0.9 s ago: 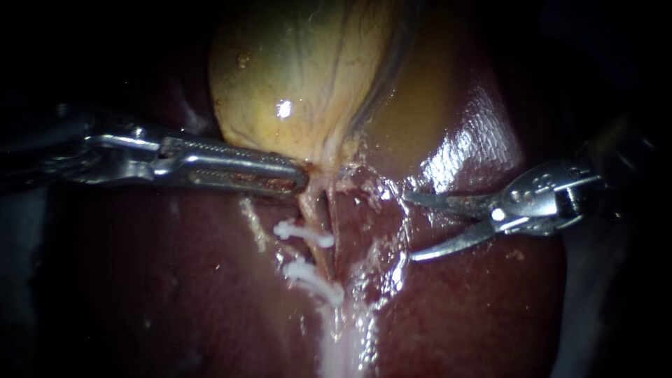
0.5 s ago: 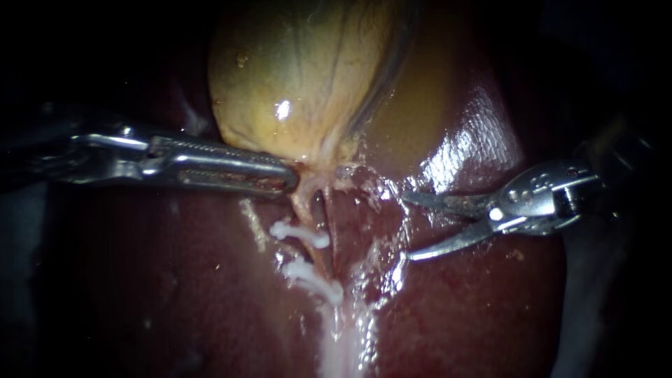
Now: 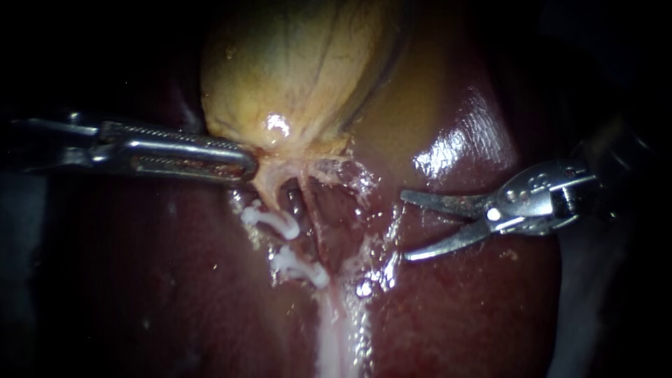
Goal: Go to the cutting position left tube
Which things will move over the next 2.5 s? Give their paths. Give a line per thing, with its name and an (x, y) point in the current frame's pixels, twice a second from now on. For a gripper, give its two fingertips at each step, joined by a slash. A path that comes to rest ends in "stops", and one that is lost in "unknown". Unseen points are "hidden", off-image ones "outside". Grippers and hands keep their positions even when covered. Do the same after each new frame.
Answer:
right gripper: (400, 194)/(404, 257) (364, 209)/(367, 271) (328, 223)/(330, 284) (296, 232)/(295, 290) (269, 231)/(262, 287) (242, 231)/(229, 283)

